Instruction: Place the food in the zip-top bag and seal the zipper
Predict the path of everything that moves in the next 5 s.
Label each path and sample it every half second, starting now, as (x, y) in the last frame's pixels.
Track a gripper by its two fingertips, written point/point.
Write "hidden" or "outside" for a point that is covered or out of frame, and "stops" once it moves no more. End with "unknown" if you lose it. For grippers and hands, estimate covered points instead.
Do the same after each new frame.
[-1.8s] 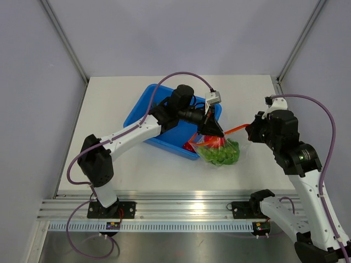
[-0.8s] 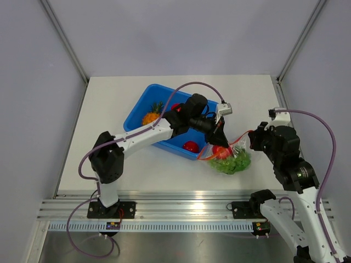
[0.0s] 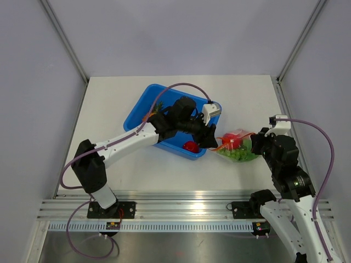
clear zip-top bag with orange zipper: (236, 146) (237, 147) (235, 147) (236, 149) (234, 154) (230, 154) (228, 152) (228, 149) (227, 144) stops
red toy pepper: (231, 141) (232, 141) (230, 141) (231, 142) (228, 149) (227, 149) (226, 147) (225, 145) (226, 141) (227, 139) (228, 140)
green toy lettuce: (240, 151) (241, 152) (239, 152) (240, 154) (233, 160) (230, 160) (230, 158) (229, 155) (229, 150) stops
pink toy peach: hidden hidden hidden hidden (232, 144) (229, 143) (227, 141) (226, 138) (224, 134) stops
robot's left gripper: (214, 138)/(218, 146) (206, 141)/(211, 150) (212, 137)/(216, 145) (217, 141)/(217, 141) (220, 147)/(220, 147) (222, 147)/(222, 147) (226, 140)/(226, 140) (226, 140)/(226, 140) (225, 140)/(225, 140) (225, 141)/(225, 141) (224, 138)/(224, 138)
robot's right gripper: (253, 135)/(253, 135) (251, 135)/(251, 135) (254, 132)/(254, 132) (254, 133)/(254, 133) (245, 133)/(259, 131) (231, 141)/(246, 137) (228, 142)/(242, 138) (226, 142)/(241, 138) (228, 142)/(242, 138) (230, 140)/(245, 138) (244, 131)/(261, 129)

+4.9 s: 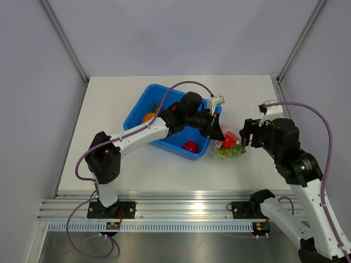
robot's left gripper: (225, 139)/(225, 139) (221, 135)/(221, 135) (220, 137)/(220, 137) (221, 137)/(221, 137) (220, 138)/(220, 138) (212, 135)/(217, 140) (223, 137)/(228, 147) (228, 138)/(233, 149) (231, 141)/(234, 146) (231, 139)/(234, 145) (232, 141)/(232, 141)
robot's right gripper: (241, 131)/(257, 129) (245, 131)/(259, 137) (244, 139)/(253, 150) (241, 136)/(248, 145) (242, 139)/(244, 142) (243, 135)/(243, 135) (240, 134)/(240, 134) stops

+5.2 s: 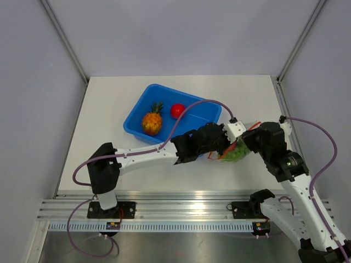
clear zip-top bag with orange zipper: (235, 142) (236, 145) (237, 146) (238, 147) (239, 146) (239, 143) (241, 139) (241, 137) (240, 134) (240, 132) (244, 142)
red toy pepper: (229, 145) (230, 146) (231, 147) (232, 147) (232, 146) (232, 144) (235, 140) (236, 137) (234, 136) (234, 136) (238, 146)
green toy lettuce: (235, 150) (237, 152) (238, 154) (239, 154) (240, 153) (240, 151) (243, 146) (244, 144) (242, 141) (243, 139) (246, 146)
pink toy peach: hidden hidden hidden hidden hidden (233, 135) (233, 133) (233, 131) (231, 129) (230, 127) (238, 133)
robot's left gripper: (234, 140)/(234, 140) (234, 142)/(234, 142) (234, 144)/(234, 144) (233, 145)/(233, 145) (230, 146)/(230, 146) (227, 148)/(227, 148) (219, 156)/(219, 156) (218, 157)/(218, 157) (212, 151)/(218, 160) (181, 116)/(197, 127) (173, 120)/(190, 130)
robot's right gripper: (243, 133)/(243, 133) (247, 134)/(247, 134) (250, 134)/(250, 134) (250, 134)/(250, 134) (251, 133)/(251, 133) (251, 132)/(251, 132) (256, 125)/(256, 125) (256, 124)/(256, 124) (251, 121)/(251, 121) (248, 121)/(248, 121) (242, 107)/(253, 114)

